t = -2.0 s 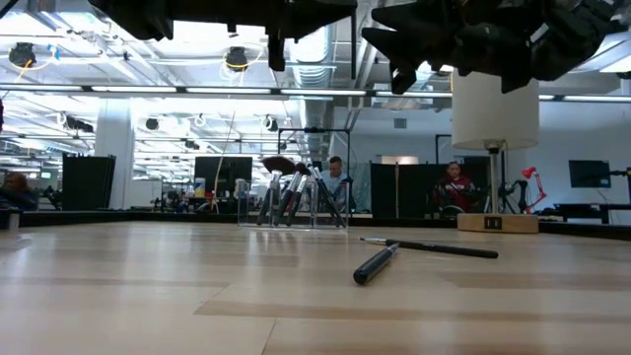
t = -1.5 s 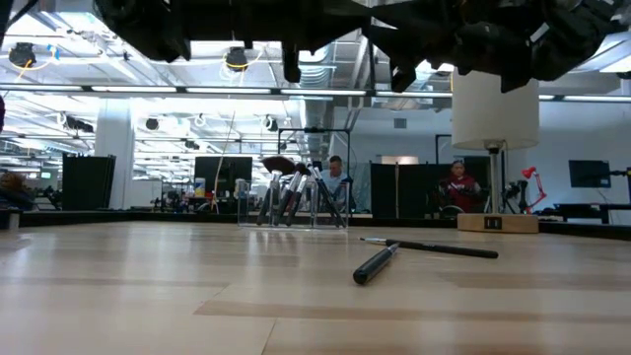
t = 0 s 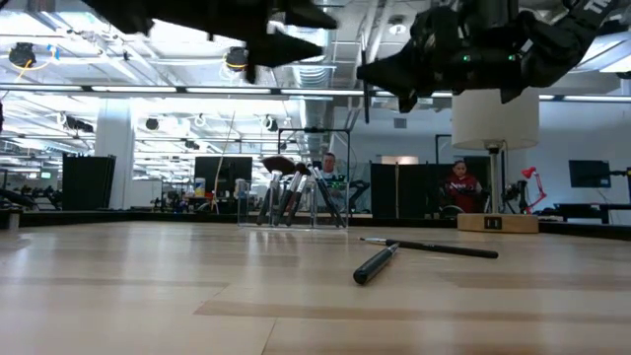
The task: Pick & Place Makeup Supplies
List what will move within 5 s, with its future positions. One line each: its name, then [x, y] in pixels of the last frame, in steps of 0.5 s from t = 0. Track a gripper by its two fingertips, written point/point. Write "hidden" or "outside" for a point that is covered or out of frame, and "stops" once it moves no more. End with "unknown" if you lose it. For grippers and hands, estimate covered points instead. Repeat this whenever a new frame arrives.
slim black makeup brush: [365, 75] [325, 114] [321, 169] [325, 182] [329, 193] stops
robot's left gripper: [327, 48]/[339, 25] [266, 73]/[277, 59] [266, 65]/[274, 54] [266, 64]/[274, 53] [266, 64]/[274, 53] [266, 65]/[274, 54] [290, 62]/[296, 50] [288, 13]/outside outside outside outside
robot's right gripper: [357, 74]/[357, 74] [325, 106]/[325, 106] [314, 162]/[314, 162] [317, 177]/[319, 178] [318, 173]/[320, 174] [345, 153]/[346, 155] [384, 192]/[385, 192] [385, 207]/[387, 207] [385, 207]/[390, 209] [390, 244]/[396, 241] [407, 249]/[413, 245]

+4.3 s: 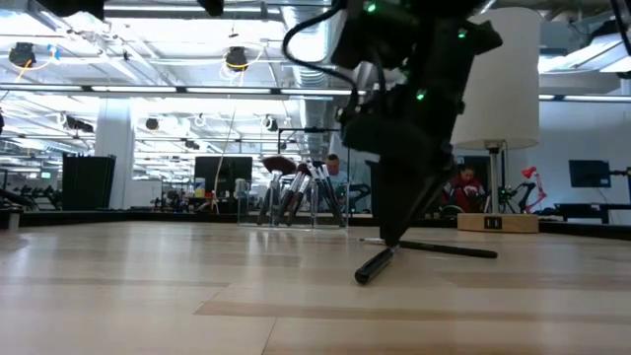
fine-tipped black makeup brush: [430, 248] [434, 247] [438, 246] [443, 246] [442, 246] [418, 212] [348, 170] [311, 152] [314, 156] [320, 172] [326, 186]
robot's right gripper: [390, 241]/[396, 239] [402, 244]/[408, 241] [413, 250]/[417, 247] [421, 266]/[422, 265] [422, 262]/[422, 262] [392, 207]/[392, 207] [321, 161]/[321, 161] [288, 128]/[289, 128] [303, 133]/[303, 133] [313, 149]/[313, 149] [316, 155]/[316, 155]

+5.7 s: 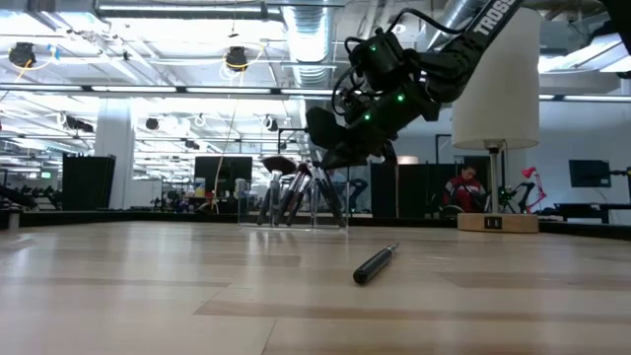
robot's left gripper: outside outside outside outside outside outside outside outside [407, 14]/outside [431, 42]/[452, 19] [401, 131]/[422, 118]
robot's right gripper: [322, 166]/[323, 166] [324, 171]/[327, 172] [316, 161]/[319, 162] [306, 155]/[307, 155] [312, 165]/[313, 166] [356, 145]/[356, 145] [412, 178]/[411, 177] [482, 145]/[481, 145] [490, 116]/[489, 116] [482, 97]/[482, 98] [491, 104]/[490, 104]

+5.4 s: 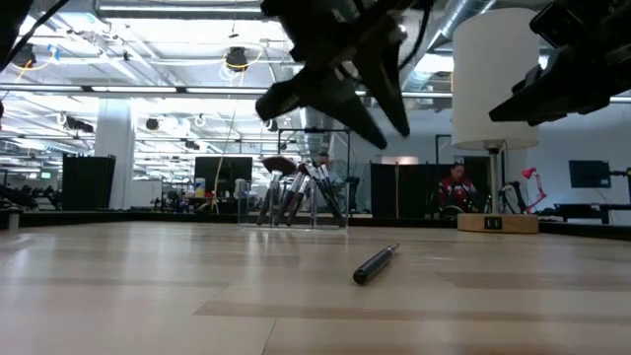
thick black makeup brush: [377, 263] [377, 263] [377, 263] [377, 263] [377, 263] [377, 263] [377, 263] [370, 264] [333, 260] [291, 216] [282, 126]
robot's left gripper: [386, 146]/[404, 136] [377, 209]/[398, 200] [358, 222]/[394, 208] [385, 209]/[416, 196] [367, 215]/[397, 204] [353, 229]/[378, 222] [378, 231]/[404, 223] [373, 269]/[399, 264] [326, 276]/[335, 276] [289, 242]/[292, 242] [289, 103]/[291, 103]
robot's right gripper: [494, 117]/[493, 117] [494, 119]/[494, 119] [494, 119]/[494, 119] [494, 120]/[494, 120] [495, 122]/[494, 122] [496, 124]/[495, 124] [496, 125]/[496, 125] [496, 125]/[495, 125] [497, 126]/[496, 127] [499, 131]/[499, 131] [500, 134]/[500, 134]

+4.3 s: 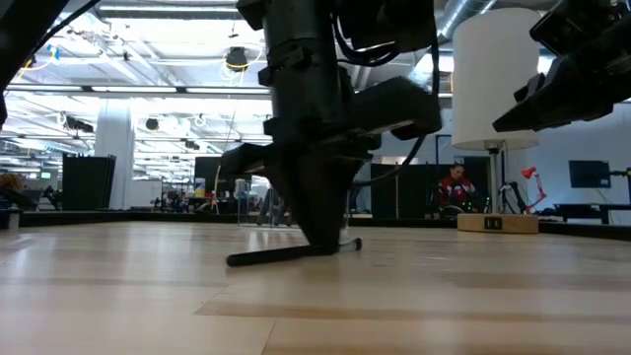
thick black makeup brush: [294, 252] [286, 162] [280, 97] [284, 131] [291, 152] [291, 171] [286, 183] [283, 188] [283, 188] [291, 184] [297, 180]
robot's left gripper: [309, 269]/[313, 269] [300, 147]/[302, 147] [293, 84]/[295, 84] [286, 117]/[289, 116] [296, 139]/[299, 138] [295, 150]/[297, 149] [288, 164]/[290, 163] [287, 167]/[289, 167] [287, 167]/[289, 166] [295, 166]/[297, 165] [303, 159]/[305, 159]
robot's right gripper: [498, 127]/[497, 128] [501, 134]/[500, 134] [498, 129]/[497, 130] [492, 127]/[492, 128] [471, 138]/[471, 138] [473, 140]/[473, 140] [474, 140]/[474, 140] [474, 140]/[474, 140] [474, 140]/[474, 140] [474, 140]/[474, 140] [478, 147]/[478, 147]

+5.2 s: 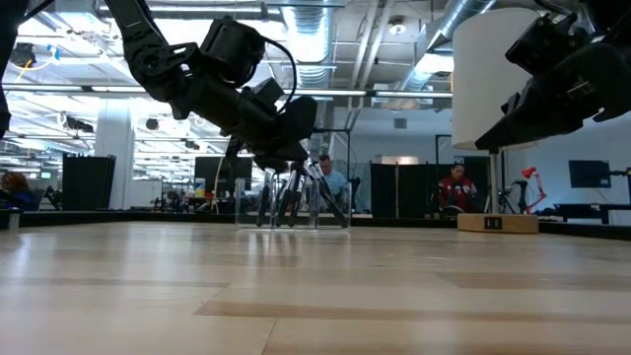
thick black makeup brush: [297, 179] [304, 162] [309, 150] [295, 169] [294, 182] [293, 193] stops
robot's left gripper: [304, 157]/[306, 157] [312, 128]/[314, 127] [312, 125]/[314, 124] [299, 146]/[301, 146] [292, 162]/[298, 161] [299, 137]/[310, 132] [272, 180]/[279, 177] [263, 202]/[268, 202] [260, 203]/[265, 202] [259, 202]/[263, 202] [264, 203]/[268, 203]
robot's right gripper: [478, 147]/[478, 147] [478, 146]/[477, 146] [471, 134]/[471, 134] [472, 136]/[472, 136] [472, 136]/[472, 136] [477, 145]/[477, 145] [475, 137]/[474, 138] [476, 139]/[475, 139] [478, 144]/[478, 144] stops

